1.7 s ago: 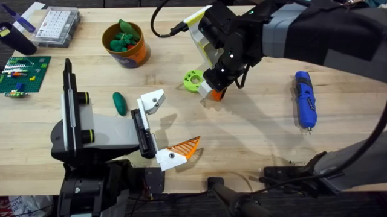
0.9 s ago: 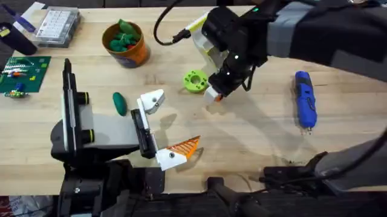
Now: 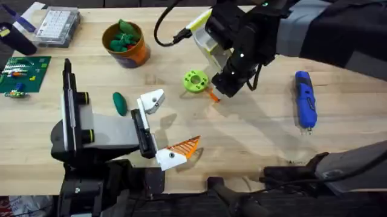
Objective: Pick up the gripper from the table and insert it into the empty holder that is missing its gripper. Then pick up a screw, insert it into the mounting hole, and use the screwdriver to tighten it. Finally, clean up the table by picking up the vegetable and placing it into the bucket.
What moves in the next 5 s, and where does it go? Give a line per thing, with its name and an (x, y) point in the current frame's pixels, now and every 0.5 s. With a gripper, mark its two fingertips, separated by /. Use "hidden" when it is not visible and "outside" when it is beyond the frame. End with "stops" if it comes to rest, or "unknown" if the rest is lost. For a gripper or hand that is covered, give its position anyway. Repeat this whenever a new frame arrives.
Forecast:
orange ribbed gripper finger: (216, 94) (214, 93) (211, 93) (202, 94) (189, 98) (186, 98) (182, 98) (178, 99) (175, 98) (170, 98) (166, 98)
robot's right gripper: (221, 94)/(221, 93) (220, 95)/(220, 95) (233, 95)/(233, 95) (211, 99)/(211, 99) (200, 99)/(200, 99) (201, 100)/(201, 100) (196, 100)/(196, 100) (191, 98)/(191, 98) (190, 98)/(190, 98) (181, 99)/(181, 99) (178, 94)/(178, 94)

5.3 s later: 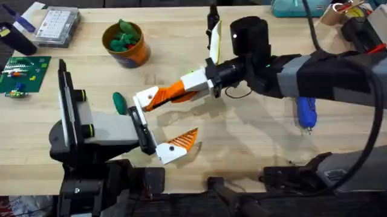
robot's right gripper: (170, 97)/(170, 97) (164, 95)/(164, 95) (164, 94)/(164, 94) (161, 95)/(163, 97) (160, 92)/(169, 100) (166, 84)/(176, 96) (170, 94)/(173, 98) (170, 98)/(170, 98) (170, 97)/(170, 97) stops

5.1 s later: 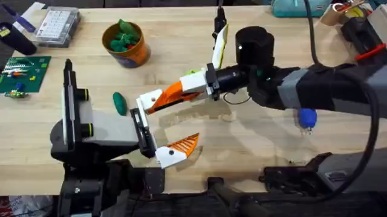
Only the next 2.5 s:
robot's right gripper: (168, 94)/(171, 97) (169, 95)/(169, 95) (166, 94)/(166, 94) (164, 93)/(167, 95) (164, 92)/(168, 95) (168, 81)/(177, 92)

